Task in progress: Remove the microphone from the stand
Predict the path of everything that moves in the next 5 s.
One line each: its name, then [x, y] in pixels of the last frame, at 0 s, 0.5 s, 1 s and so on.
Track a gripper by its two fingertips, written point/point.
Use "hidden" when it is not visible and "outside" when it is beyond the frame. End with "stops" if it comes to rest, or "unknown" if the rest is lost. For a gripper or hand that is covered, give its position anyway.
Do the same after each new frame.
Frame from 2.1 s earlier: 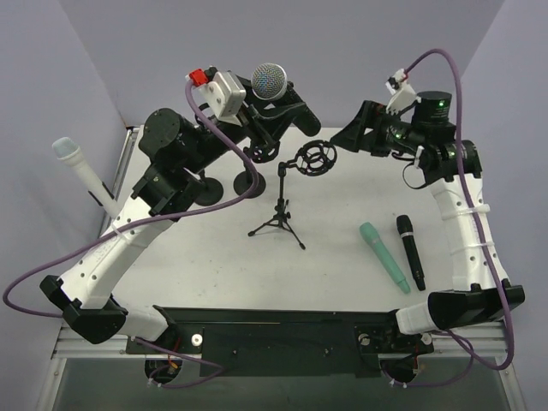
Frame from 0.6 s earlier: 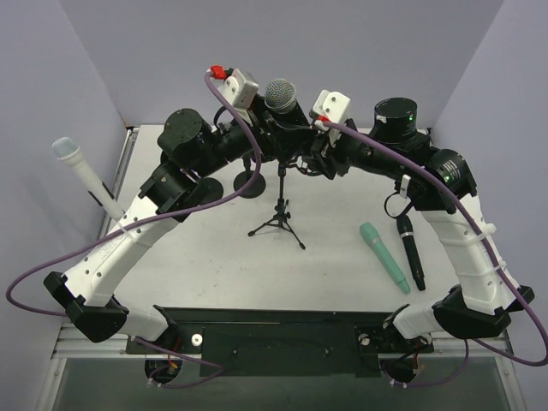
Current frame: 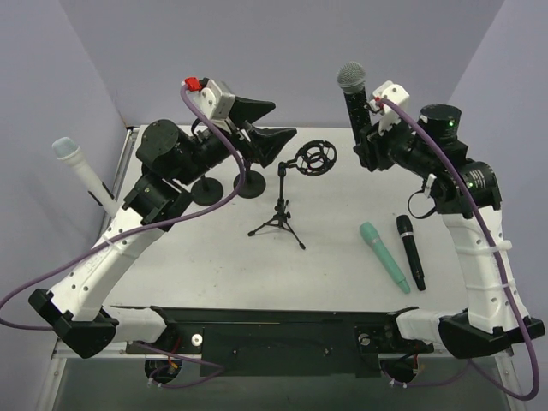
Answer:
black microphone with silver mesh head: [358, 111] [417, 193] [421, 223] [423, 246] [423, 249] stops
teal microphone: [384, 256] [384, 256] [384, 256] [383, 256] [381, 258] [376, 260] stops
slim black microphone with white band: [410, 251] [410, 251] [409, 252] [403, 253] [394, 256] [391, 258] [394, 257] [397, 256] [400, 254] stops
robot's left gripper: [274, 104]/[295, 127] [265, 108]/[286, 131] [257, 121]/[277, 147] [252, 122]/[272, 147] [258, 128]/[276, 154] [257, 157]/[272, 182] [260, 167]/[274, 188] [269, 167]/[281, 184] [274, 157]/[285, 176] [289, 165]/[294, 186] [281, 169]/[288, 190]
robot's right gripper: [357, 147]/[370, 137] [420, 220]/[433, 215] [435, 253]/[447, 249] [431, 268]/[442, 264] [424, 274]/[440, 269] [427, 255]/[451, 248] [369, 190]/[389, 168] [335, 169]/[356, 154] [329, 173]/[348, 156] [320, 183]/[337, 169] [312, 157]/[329, 151]

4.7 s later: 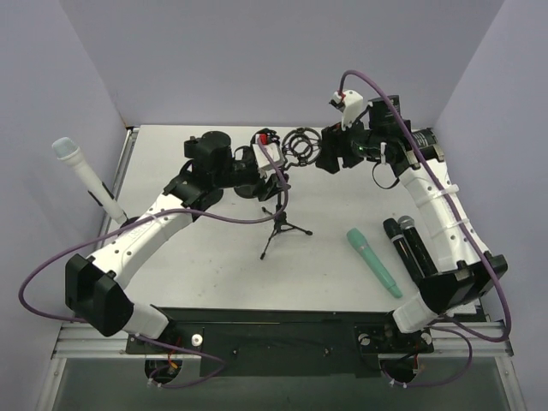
black tripod stand with ring mount: [287, 189] [286, 191] [286, 192] [284, 191] [281, 190] stops
robot's left gripper: [285, 166]/[291, 186] [278, 173]/[286, 194] [278, 175]/[286, 196] [288, 182]/[290, 189] [267, 166]/[274, 169] [268, 164]/[274, 166] [265, 164]/[271, 165] stops
robot's right gripper: [317, 163]/[334, 153] [313, 155]/[331, 150] [334, 183]/[354, 175] [335, 219]/[351, 208] [311, 215]/[326, 207] [285, 185]/[294, 192] [284, 192]/[293, 202] [284, 202]/[291, 210] [283, 200]/[286, 205] stops

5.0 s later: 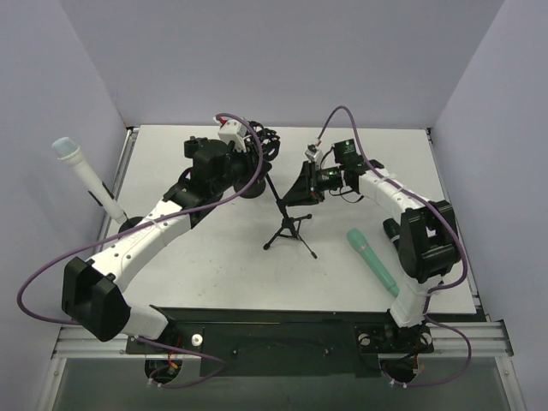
black tripod stand with ring mount: [277, 190] [279, 196] [280, 200] [279, 200] [278, 200] [277, 200] [276, 199] [276, 198] [277, 197] [277, 201] [280, 195]
robot's left gripper: [263, 163]/[269, 164] [269, 173]/[275, 174] [265, 173]/[271, 173] [262, 172]/[268, 173] [263, 172]/[268, 173] [262, 172]/[268, 172] [261, 172]/[267, 173] [259, 172]/[265, 173] [265, 175]/[270, 176] [263, 178]/[269, 179] [268, 171]/[273, 174]
robot's right gripper: [284, 202]/[287, 204] [292, 219]/[294, 213] [299, 224]/[297, 207] [318, 192]/[329, 178] [288, 199]/[296, 209] [281, 202]/[285, 211] [283, 207]/[287, 214] [279, 213]/[281, 219] [292, 223]/[293, 218] [288, 218]/[287, 211] [327, 213]/[327, 192]

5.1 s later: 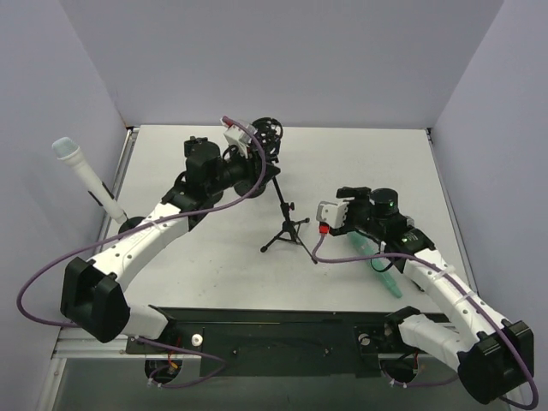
black tripod stand with ring mount: [281, 192] [294, 187] [302, 203] [303, 204] [300, 203] [301, 198] [315, 179] [326, 171] stops
robot's left gripper: [274, 165]/[279, 168] [299, 171]/[304, 177] [274, 180]/[288, 200] [247, 205]/[260, 222] [251, 204]/[264, 221] [252, 204]/[264, 222] [253, 199]/[265, 216] [252, 199]/[264, 217] [205, 153]/[225, 174] [65, 164]/[99, 157] [63, 184]/[87, 172]
robot's right gripper: [338, 209]/[343, 188] [353, 193]/[369, 176] [354, 195]/[373, 181] [323, 197]/[343, 187] [311, 172]/[328, 176] [307, 165]/[317, 170] [326, 151]/[331, 155] [340, 131]/[356, 146] [389, 135]/[409, 152] [350, 149]/[378, 151] [342, 154]/[369, 155]

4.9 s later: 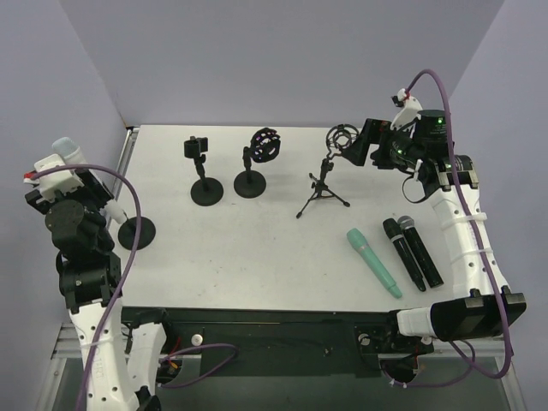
white microphone: [88, 177] [94, 178] [154, 176] [225, 177] [244, 176] [243, 175] [240, 174] [231, 169] [217, 136] [206, 112] [205, 112]
black round-base stand with clip: [126, 220] [128, 220] [175, 218] [232, 223] [254, 226] [255, 225] [254, 222] [250, 222] [246, 220] stops
robot's left gripper: [58, 187]/[84, 174] [75, 165]/[87, 160] [143, 156]/[154, 156] [238, 164]/[242, 171] [250, 158]/[255, 169] [245, 152]/[255, 166] [251, 160]/[257, 170] [238, 157]/[244, 166] [229, 138]/[236, 147] [203, 88]/[213, 102] [206, 101]/[216, 110]
robot's right gripper: [343, 154]/[371, 155] [340, 156]/[366, 157] [338, 160]/[362, 160] [328, 169]/[349, 163] [311, 184]/[327, 168] [287, 191]/[296, 168] [260, 194]/[266, 171] [234, 191]/[236, 184] [240, 189]/[242, 183] [244, 192]/[249, 181] [243, 165]/[252, 152]

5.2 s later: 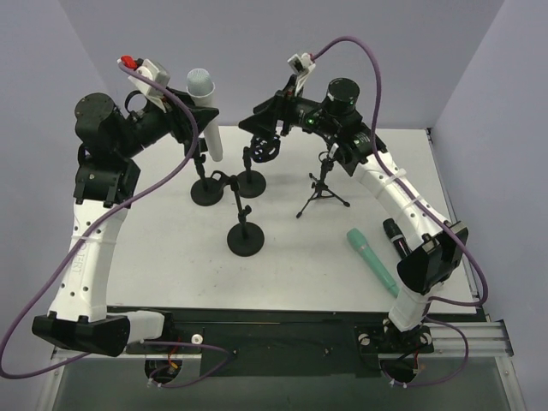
black microphone with silver mesh head: hidden [420, 251] [420, 251] [420, 251] [420, 251] [420, 251] [420, 251] [415, 254] [403, 258] [397, 261] [394, 263]
teal microphone: [373, 261] [373, 261] [373, 261] [373, 261] [373, 261] [373, 261] [373, 261] [373, 261] [373, 262] [367, 265] [362, 269]
slim black microphone with white band: [403, 253] [403, 253] [403, 253] [403, 253] [403, 253] [403, 253] [403, 253] [399, 255] [388, 260] [381, 263] [376, 267]
white microphone: [206, 112] [215, 118] [225, 121] [309, 139] [392, 209] [432, 227] [435, 235] [430, 241] stops
robot's left gripper: [208, 99]/[217, 108] [216, 104]/[225, 110] [220, 104]/[232, 111] [219, 106]/[237, 121] [223, 115]/[239, 135] [217, 126]/[234, 146] [213, 130]/[231, 149] [212, 133]/[229, 151] [211, 144]/[229, 162] [195, 152]/[214, 175] [224, 154]/[234, 174]
robot's right gripper: [238, 124]/[252, 110] [217, 137]/[229, 120] [216, 138]/[220, 130] [312, 145]/[319, 138] [397, 225]/[408, 220] [439, 233]/[449, 230] [437, 241]/[446, 237] [426, 259]/[440, 253] [427, 257]/[443, 253] [420, 226]/[440, 222] [352, 194]/[367, 182]

